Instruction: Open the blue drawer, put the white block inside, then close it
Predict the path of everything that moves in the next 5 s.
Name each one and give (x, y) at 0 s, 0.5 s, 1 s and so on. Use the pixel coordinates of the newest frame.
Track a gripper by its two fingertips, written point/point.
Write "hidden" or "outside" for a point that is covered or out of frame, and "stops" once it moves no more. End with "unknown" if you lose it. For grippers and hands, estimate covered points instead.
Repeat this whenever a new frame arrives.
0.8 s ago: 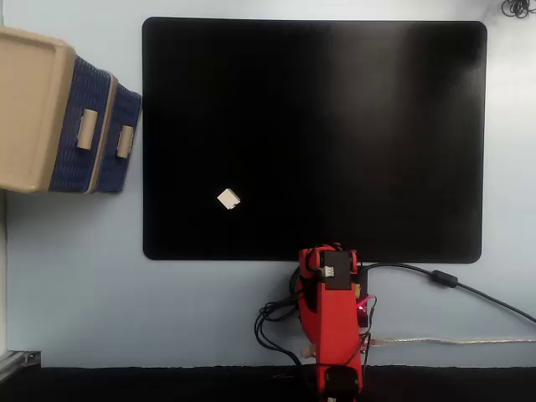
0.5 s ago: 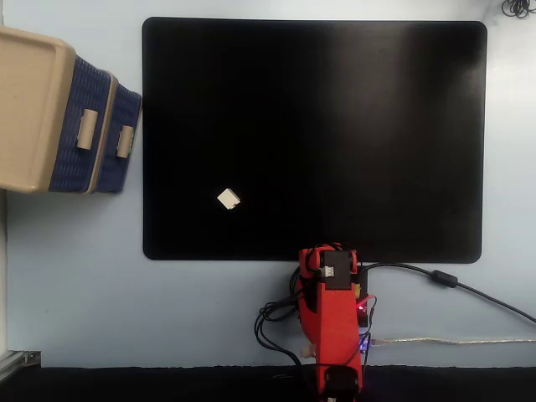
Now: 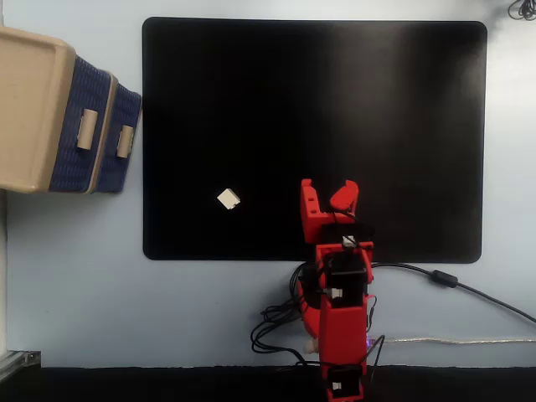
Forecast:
white block: (229, 199) hidden hidden hidden (225, 199) (225, 199) (225, 199) hidden (236, 221) hidden hidden
blue drawer with beige handle: (87, 131) (87, 131) (87, 131) (85, 131) (84, 131) (91, 133) (117, 140) (146, 148) stops
red robot gripper: (307, 181)/(351, 183) (214, 145)/(235, 153) (160, 138)/(171, 148) (141, 130)/(150, 142) (123, 130)/(133, 141) (123, 140)/(132, 147) (150, 161)/(158, 167) (191, 203)/(202, 206) (230, 235)/(255, 224) (222, 231)/(246, 210) (227, 229)/(244, 213)

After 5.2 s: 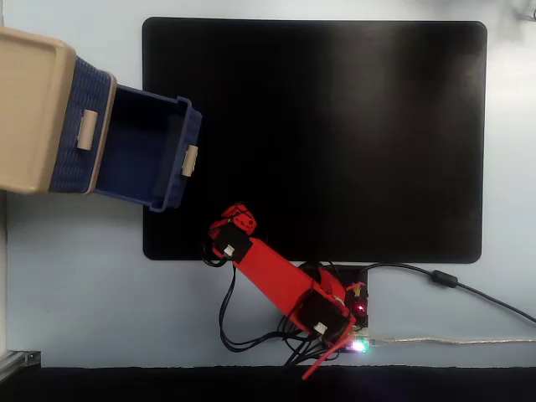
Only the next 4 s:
white block: hidden (231, 192) (157, 147) (159, 156) (152, 154) hidden hidden hidden hidden
blue drawer with beige handle: (146, 148) (146, 148) (146, 148) (144, 148) (138, 145) (119, 140) (100, 135) (85, 131) (85, 131)
red robot gripper: (229, 228)/(244, 214) (220, 196)/(239, 187) (143, 145)/(167, 152) (155, 159)/(180, 166) (179, 157)/(194, 153) (226, 165)/(240, 163) (272, 174)/(286, 172) (310, 193)/(324, 191) (315, 252)/(327, 250)

